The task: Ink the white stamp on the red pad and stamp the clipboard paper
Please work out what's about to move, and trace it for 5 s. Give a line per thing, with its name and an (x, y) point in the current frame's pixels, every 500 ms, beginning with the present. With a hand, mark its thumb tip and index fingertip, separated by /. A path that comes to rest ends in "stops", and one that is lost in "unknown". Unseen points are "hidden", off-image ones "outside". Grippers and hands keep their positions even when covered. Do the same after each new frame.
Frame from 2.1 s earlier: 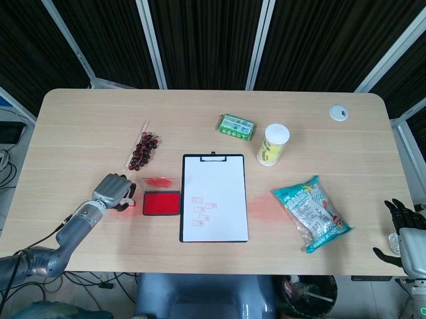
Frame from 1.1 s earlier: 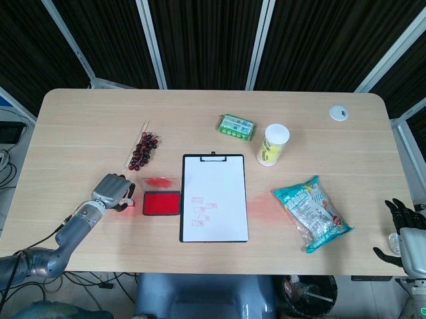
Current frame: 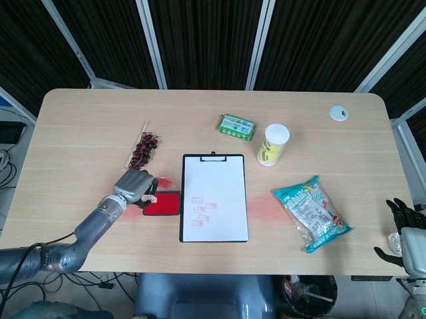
white stamp with red base: (149, 199) (157, 203) (158, 204) (158, 204) (158, 204) (158, 205) (158, 205) (163, 202) (185, 203) (200, 194) (208, 190)
left robot hand: (149, 202)/(152, 195) (158, 207)/(161, 199) (158, 207)/(162, 200) (159, 207)/(162, 200) (159, 208)/(163, 200) (160, 208)/(163, 201) (160, 209)/(164, 201) (165, 205)/(167, 198) (187, 206)/(189, 198) (201, 197)/(203, 189) (210, 192)/(212, 184)

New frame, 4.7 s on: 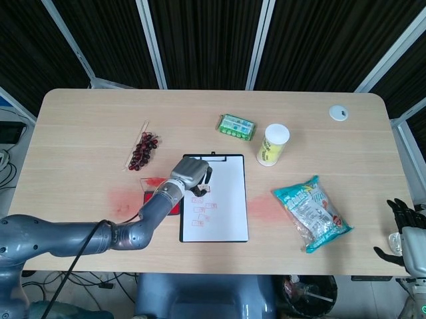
white stamp with red base: (203, 189) (212, 191) (212, 193) (212, 195) (212, 195) (211, 194) (211, 194) (211, 194) (211, 194) (210, 192) (203, 187)
left robot hand: (205, 191)/(206, 183) (214, 193)/(216, 185) (215, 195)/(216, 188) (215, 197)/(216, 189) (215, 196)/(216, 189) (215, 196)/(215, 189) (214, 196)/(215, 189) (214, 196)/(215, 189) (214, 196)/(214, 189) (212, 195)/(213, 187) (204, 190)/(205, 183)

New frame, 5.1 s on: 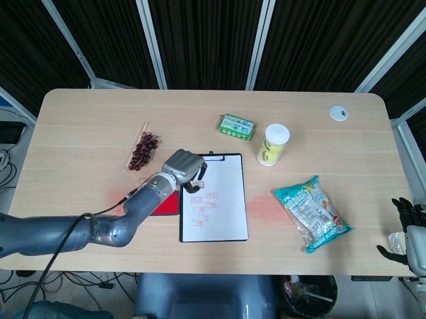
white stamp with red base: (197, 185) (148, 185) (106, 192) (108, 198) (112, 202) (117, 203) (120, 204) stops
left robot hand: (198, 188)/(199, 180) (149, 189)/(150, 181) (107, 195)/(108, 187) (109, 201)/(110, 193) (113, 205)/(114, 197) (118, 207)/(119, 199) (121, 207)/(122, 200) stops

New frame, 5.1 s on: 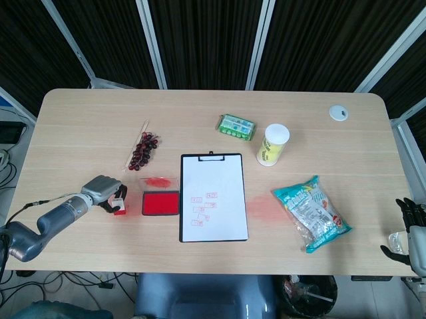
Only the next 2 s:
left robot hand: (118, 208)/(122, 200) (118, 206)/(122, 199) (116, 206)/(122, 197) (116, 207)/(123, 197) (108, 194)/(122, 169)

